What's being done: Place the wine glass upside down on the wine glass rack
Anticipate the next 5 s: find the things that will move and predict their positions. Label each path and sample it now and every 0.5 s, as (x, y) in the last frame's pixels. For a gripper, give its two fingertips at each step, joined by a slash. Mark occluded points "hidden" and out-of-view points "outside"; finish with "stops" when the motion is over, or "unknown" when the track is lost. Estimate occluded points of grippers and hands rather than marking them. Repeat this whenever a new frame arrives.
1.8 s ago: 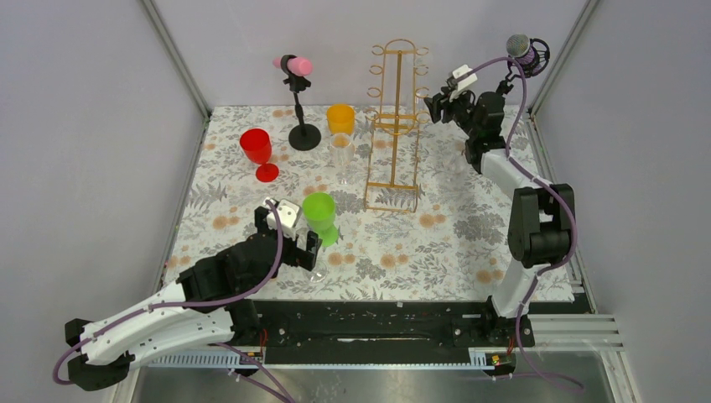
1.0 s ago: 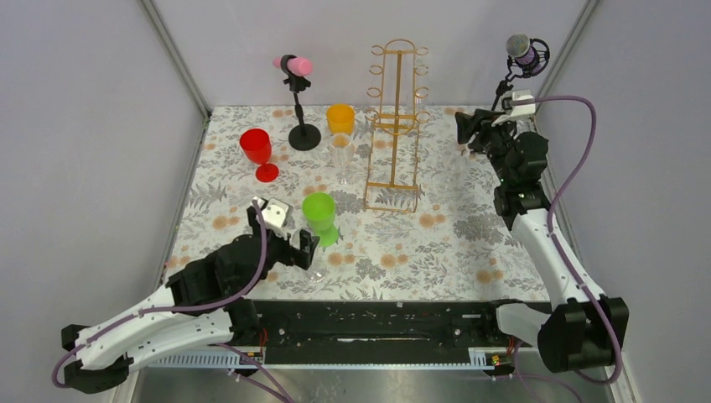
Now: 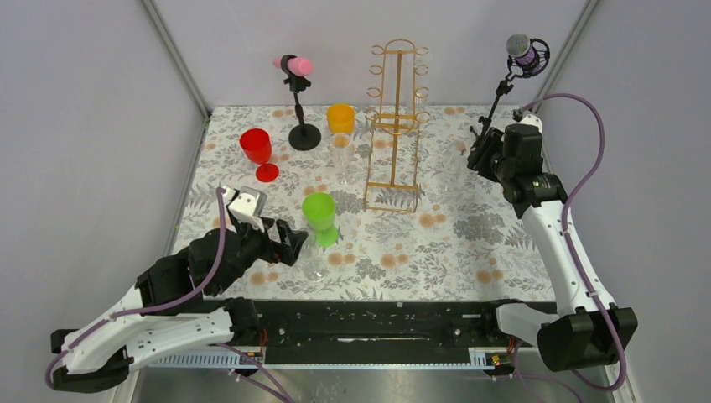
clear wine glass: (453, 168) (453, 168) (453, 168) (455, 168) (456, 169) (458, 169) (460, 176) (454, 196) (435, 230) (421, 238) (408, 245)
left gripper: (307, 233)/(292, 265) (303, 232)/(286, 265) (300, 232)/(282, 265) (297, 234)/(279, 267) (295, 235)/(277, 268) (294, 236)/(275, 269) (289, 234)/(269, 269) (290, 228)/(269, 264) (310, 230)/(289, 261) (313, 232)/(292, 262) (315, 235)/(294, 264)
right gripper: (473, 146)/(468, 168) (470, 143)/(464, 162) (466, 142)/(462, 158) (464, 146)/(470, 158) (463, 149)/(475, 158) (466, 151)/(473, 157) (477, 161)/(482, 169) (473, 182)/(478, 191) (446, 217)/(452, 225) (429, 225)/(435, 233) (411, 233)/(418, 241)

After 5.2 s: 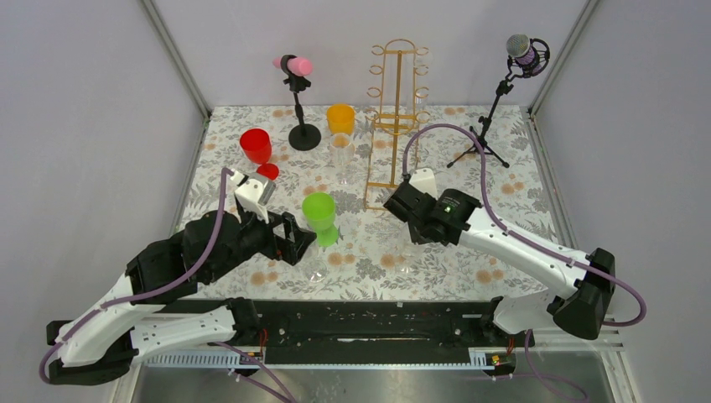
clear wine glass: (405, 247) (405, 247) (405, 247) (405, 247) (405, 247) (405, 247) (405, 247) (405, 247) (407, 234) (408, 220) (399, 202)
left gripper: (315, 235)/(294, 264) (320, 232)/(299, 261) (343, 226)/(322, 256) (384, 219)/(362, 253) (425, 212)/(403, 250) (423, 217)/(405, 248) (415, 224)/(402, 246) (408, 231)/(400, 244) (401, 222)/(393, 236) (394, 212)/(386, 228) (375, 194)/(370, 202)
right gripper: (409, 235)/(417, 243) (409, 228)/(418, 241) (420, 221)/(428, 238) (439, 224)/(450, 242) (459, 228)/(471, 247) (460, 230)/(472, 248) (458, 231)/(471, 250) (457, 233)/(470, 252) (460, 225)/(472, 246) (463, 218)/(475, 241) (476, 207)/(491, 244)

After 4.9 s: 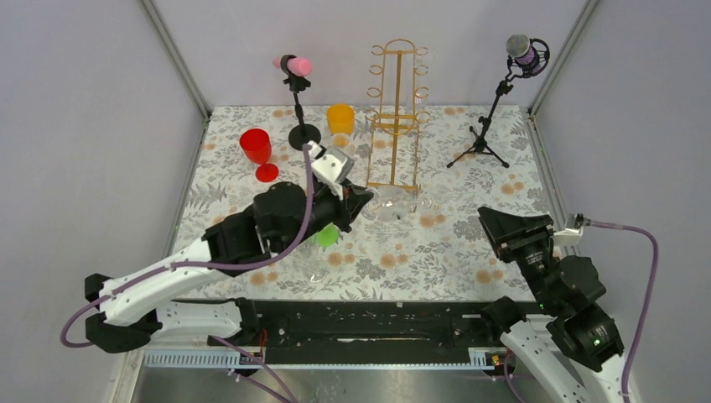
clear wine glass: (397, 203) (408, 199) (419, 195) (426, 197) (433, 199) (438, 203) (441, 207) stops
left gripper: (373, 194)/(368, 203) (383, 193)/(378, 201) (393, 192)/(388, 200) (399, 195)/(398, 204) (407, 198)/(411, 208) (413, 200)/(420, 213) (418, 202)/(426, 217) (419, 204)/(428, 219) (420, 206)/(429, 220) (419, 207)/(432, 227) (410, 205)/(429, 234)
right gripper: (479, 208)/(495, 247) (466, 200)/(471, 229) (454, 192)/(447, 210) (449, 190)/(442, 207) (447, 190)/(442, 207) (445, 191)/(444, 212) (443, 192)/(446, 216) (443, 194)/(448, 213) (443, 195)/(449, 209) (445, 196)/(449, 205) (450, 194)/(453, 202)

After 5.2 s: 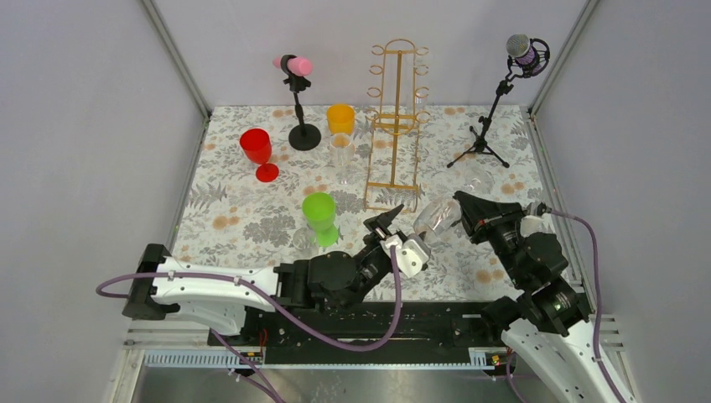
clear wine glass: (450, 207) (463, 201) (471, 186) (465, 157) (455, 127) (448, 108) (441, 92) (437, 87) stops
left gripper: (403, 205)/(424, 235) (361, 211)/(385, 238) (326, 225)/(353, 248) (320, 225)/(330, 252) (321, 219)/(308, 252) (316, 217)/(304, 250) stops
right gripper: (454, 193)/(458, 200) (472, 182)/(474, 191) (471, 175)/(474, 185) (459, 148)/(463, 156) (447, 114)/(452, 121) (438, 95)/(444, 102) (430, 78)/(436, 86) (427, 74)/(432, 82) (423, 79)/(429, 87) stops

